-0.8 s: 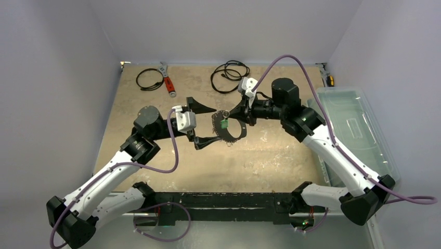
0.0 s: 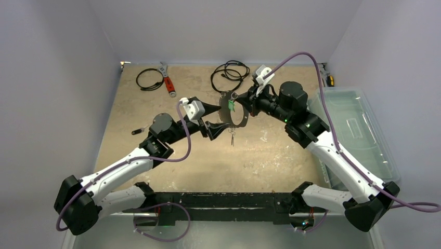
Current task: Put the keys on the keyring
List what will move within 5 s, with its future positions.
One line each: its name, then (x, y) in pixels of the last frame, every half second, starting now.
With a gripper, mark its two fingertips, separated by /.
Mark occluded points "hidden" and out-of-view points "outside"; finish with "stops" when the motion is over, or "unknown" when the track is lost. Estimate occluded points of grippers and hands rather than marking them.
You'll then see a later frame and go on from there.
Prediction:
large flat metal keyring: (234, 110) (234, 109) (236, 109) (234, 110) (232, 115) (232, 119) (223, 113) (220, 106) (235, 95) (241, 93) (238, 125)
key with red tag: hidden hidden hidden hidden hidden hidden (230, 115) (224, 130) (232, 119) (232, 108) hidden
key with blue tag: hidden hidden hidden hidden hidden (223, 138) (231, 128) (219, 134) (242, 120) (245, 108) (245, 111)
key with black tag: (232, 140) (234, 137) (236, 136) (231, 137) (230, 143) (232, 147) (231, 140) (224, 129) (238, 114) (237, 107) (245, 113)
robot's left gripper: (222, 108)/(230, 123) (226, 102)/(238, 114) (229, 98)/(240, 105) (234, 100)/(236, 101) (237, 108)/(238, 109) (233, 112)/(234, 114) (220, 103)/(221, 104) (219, 97)/(220, 98) (229, 85)/(230, 86) (244, 79)/(245, 80) (223, 132)/(224, 133)
robot's right gripper: (237, 97)/(237, 97) (237, 96)/(237, 96) (238, 96)/(238, 96) (238, 97)/(238, 97) (236, 102)/(236, 102) (236, 109)/(237, 109) (233, 115)/(245, 105) (235, 115)/(249, 104) (247, 107)/(265, 98) (255, 103)/(275, 95) (254, 103)/(274, 95)

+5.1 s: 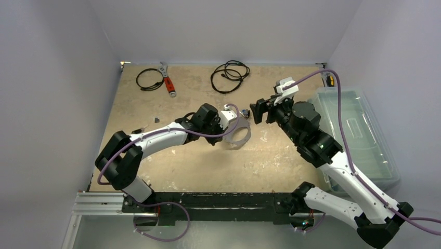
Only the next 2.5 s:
large flat metal keyring: (237, 133) (220, 127) (188, 131) (185, 132) stops
key with blue tag: (245, 112) (245, 120) (213, 121) (210, 122) stops
key with black tag: (247, 114) (243, 115) (215, 132) (212, 133) stops
robot's left gripper: (221, 138)/(221, 139) (197, 131)/(198, 132) (166, 124)/(167, 124) (137, 122)/(158, 119) (121, 98)/(146, 88) (123, 100)/(148, 92)
robot's right gripper: (251, 103)/(271, 96) (245, 105)/(264, 96) (241, 105)/(259, 96) (238, 105)/(257, 95) (243, 97)/(264, 89) (245, 95)/(265, 88)

